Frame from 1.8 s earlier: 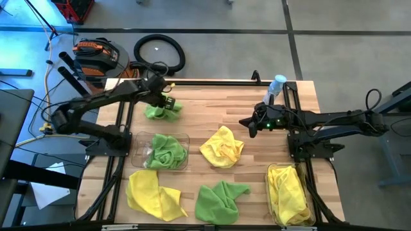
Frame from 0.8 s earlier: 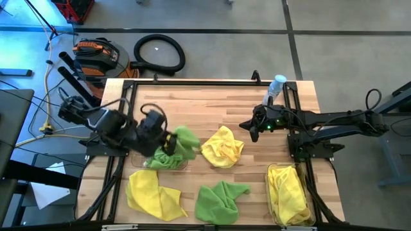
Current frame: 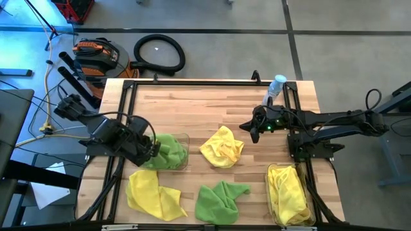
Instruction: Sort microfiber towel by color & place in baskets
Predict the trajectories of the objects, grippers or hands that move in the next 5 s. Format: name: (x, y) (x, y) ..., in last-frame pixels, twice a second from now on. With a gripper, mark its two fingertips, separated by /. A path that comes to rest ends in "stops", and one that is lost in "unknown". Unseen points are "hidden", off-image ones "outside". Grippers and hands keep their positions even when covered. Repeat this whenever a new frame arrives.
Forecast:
robot's left gripper: (150, 142)/(150, 142) (139, 134)/(139, 134) (149, 143)/(149, 143) (155, 149)/(155, 149) (154, 148)/(157, 149) (152, 148)/(156, 149) (161, 147)/(165, 147) (154, 153)/(158, 153) (152, 152)/(156, 152) (158, 143)/(162, 143) (184, 145)/(187, 148)

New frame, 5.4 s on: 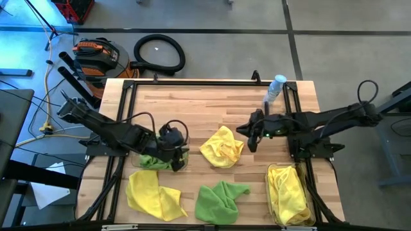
crumpled yellow towel: (222, 148) (222, 148) (222, 148) (223, 149) (225, 152) (242, 164) (275, 181) (287, 187) (285, 185) (284, 184) (283, 182)
robot's left gripper: (187, 145)/(189, 149) (172, 147)/(173, 151) (164, 145)/(165, 150) (164, 147)/(164, 151) (165, 145)/(165, 149) (168, 145)/(168, 149) (174, 148)/(175, 153) (183, 152)/(184, 157) (197, 162)/(198, 167) (208, 175)/(209, 180) (217, 188)/(218, 193)
robot's right gripper: (236, 130)/(236, 129) (227, 139)/(229, 136) (224, 152)/(231, 145) (226, 160)/(231, 155) (231, 160)/(231, 159) (243, 162)/(243, 162) (289, 198)/(289, 198) (299, 190)/(299, 190) (281, 195)/(281, 195) (277, 189)/(278, 187) (278, 194)/(283, 188)

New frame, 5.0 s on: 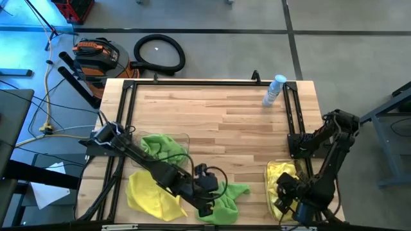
loosely folded green towel: (219, 203) (219, 203) (219, 203) (216, 200) (209, 191) (194, 170) (171, 153) (166, 151) stops
robot's left gripper: (217, 188)/(218, 193) (223, 192)/(224, 198) (221, 196)/(220, 205) (213, 198)/(212, 205) (204, 189)/(204, 189) (190, 168)/(190, 168) (157, 147)/(157, 147) (168, 148)/(168, 148) (171, 152)/(171, 152) (172, 150)/(173, 153) (169, 146)/(171, 151)
robot's right gripper: (278, 194)/(283, 188) (289, 197)/(293, 190) (292, 198)/(297, 191) (294, 202)/(299, 195) (292, 205)/(296, 198) (265, 185)/(269, 180) (244, 166)/(249, 162) (230, 163)/(236, 160) (225, 167)/(230, 163) (223, 162)/(229, 159) (225, 163)/(231, 157)

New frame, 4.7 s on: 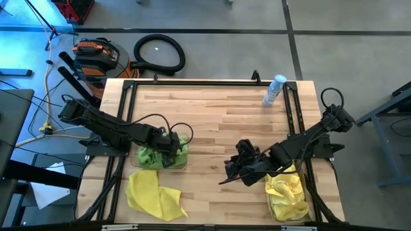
large yellow towel: (153, 196) (153, 196) (153, 196) (153, 196) (153, 196) (153, 196) (153, 196) (180, 196) (215, 193) (252, 189) (286, 186)
robot's left gripper: (171, 148)/(173, 153) (170, 146)/(172, 151) (161, 147)/(162, 153) (149, 147)/(149, 152) (146, 148)/(146, 154) (147, 148)/(147, 154) (148, 146)/(148, 152) (148, 146)/(148, 152) (148, 145)/(148, 151) (150, 141)/(151, 147) (151, 135)/(153, 141)
robot's right gripper: (225, 162)/(231, 158) (223, 165)/(227, 158) (197, 188)/(197, 178) (177, 192)/(179, 183) (182, 206)/(186, 199) (179, 208)/(183, 201) (177, 204)/(179, 201) (193, 202)/(193, 202) (222, 194)/(222, 194) (259, 181)/(259, 181) (307, 193)/(307, 193)

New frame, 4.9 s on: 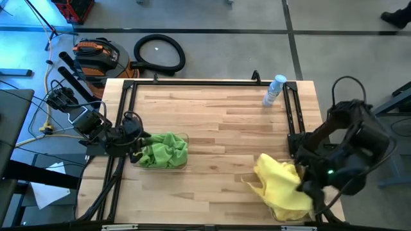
large yellow towel: (281, 185) (304, 188) (302, 188) (286, 187) (286, 188) (285, 189) (284, 188) (284, 188) (284, 188) (287, 188) (289, 188)
robot's right gripper: (295, 189)/(295, 189) (354, 190)/(354, 190) (364, 177)/(364, 177) (311, 181)/(311, 181) (282, 189)/(282, 189) (277, 189)/(277, 189) (282, 191)/(283, 190) (286, 196)/(289, 189) (278, 189)/(281, 183) (275, 192)/(277, 185) (285, 188)/(285, 188)

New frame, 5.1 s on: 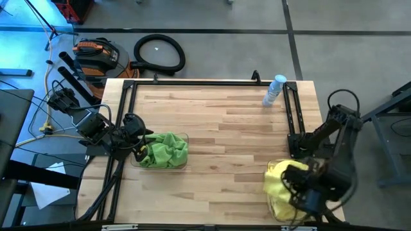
large yellow towel: (289, 188) (292, 188) (296, 189) (295, 189) (292, 191) (292, 192) (291, 192) (289, 192) (285, 193) (287, 199) (291, 202)
robot's right gripper: (292, 185)/(292, 185) (298, 187)/(298, 187) (278, 190)/(278, 190) (275, 194)/(277, 190) (281, 197)/(285, 192) (300, 188)/(307, 185) (296, 192)/(299, 190) (295, 188)/(295, 187) (277, 182)/(277, 182) (311, 202)/(311, 202) (320, 191)/(320, 191)

